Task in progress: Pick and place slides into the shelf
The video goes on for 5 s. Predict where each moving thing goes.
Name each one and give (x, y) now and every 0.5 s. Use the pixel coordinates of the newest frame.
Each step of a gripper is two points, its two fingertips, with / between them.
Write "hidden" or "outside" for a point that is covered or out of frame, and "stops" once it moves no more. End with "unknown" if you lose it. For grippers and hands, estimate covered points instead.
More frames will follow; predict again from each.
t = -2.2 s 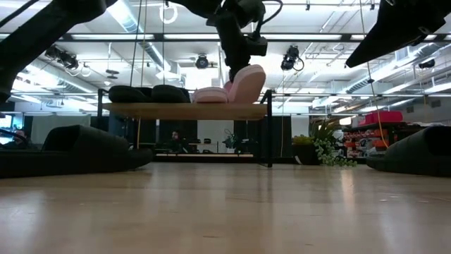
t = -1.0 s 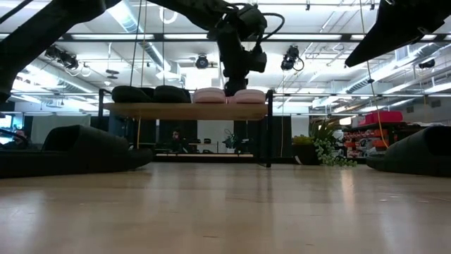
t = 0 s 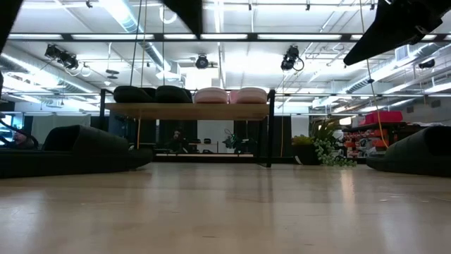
black slide: (73, 155) (73, 155) (83, 139) (93, 124) (130, 123) (175, 134) (195, 153) (194, 153) (194, 154) (194, 152) (195, 148)
robot's left gripper: (203, 34)/(202, 41) (97, 75)/(83, 80) (72, 117)/(62, 127) (109, 130)/(109, 131) (192, 103)/(192, 104) (190, 130)/(190, 131) (204, 125)/(209, 131) (171, 118)/(167, 121) (162, 117)/(150, 125) (164, 152)/(157, 161) (185, 145)/(185, 146)

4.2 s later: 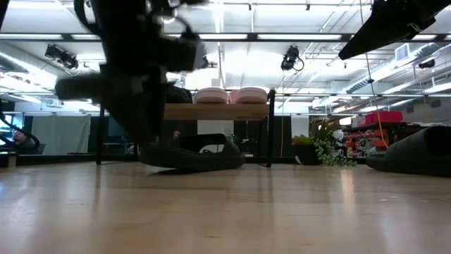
robot's left gripper: (161, 135)/(150, 146) (170, 159)/(166, 165) (195, 134)/(195, 135) (194, 138)/(194, 139) (186, 152)/(186, 154) (185, 151)/(184, 156) (188, 148)/(189, 157) (157, 112)/(153, 115) (111, 81)/(113, 89) stops
robot's right gripper: (339, 56)/(339, 57) (339, 56)/(339, 56) (339, 56)/(339, 56) (339, 56)/(339, 56) (339, 57)/(339, 57) (339, 57)/(339, 57) (339, 57)/(339, 57) outside outside outside outside

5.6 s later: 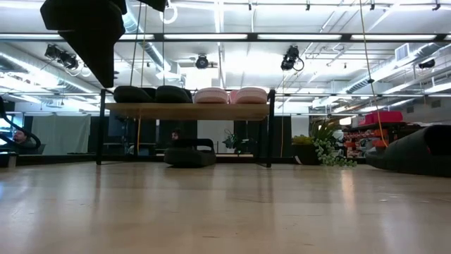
black slide: (425, 153) (416, 149) (242, 85) (239, 127) (262, 130) (251, 140) (248, 147) (246, 153) stops
robot's left gripper: (111, 81)/(112, 87) (113, 73)/(112, 79) (117, 16)/(120, 13) (118, 7)/(121, 2) (119, 7)/(121, 2) (118, 7)/(121, 2) (119, 7)/(121, 2) (118, 7)/(121, 2) (119, 6)/(121, 2) outside outside
robot's right gripper: outside outside (269, 40)/(269, 40) (244, 100)/(245, 99) (263, 109)/(264, 108) (255, 119)/(255, 118) (238, 132)/(241, 130) (231, 134)/(235, 130) (219, 125)/(223, 123) outside outside

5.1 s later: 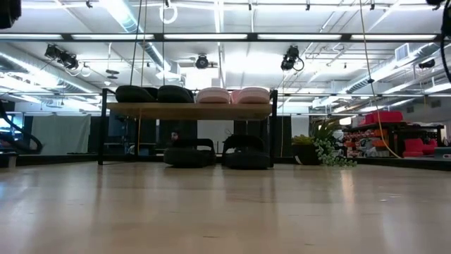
robot's left gripper: outside outside outside outside outside (85, 0)/outside (84, 24)/(68, 10) (89, 42)/(72, 28) (86, 48)/(69, 38) (87, 45)/(70, 34) (87, 44)/(69, 32)
robot's right gripper: outside outside outside outside (411, 7)/(395, 19) (410, 13)/(394, 25) (410, 19)/(394, 30) (390, 39)/(379, 48) (390, 43)/(379, 51) stops

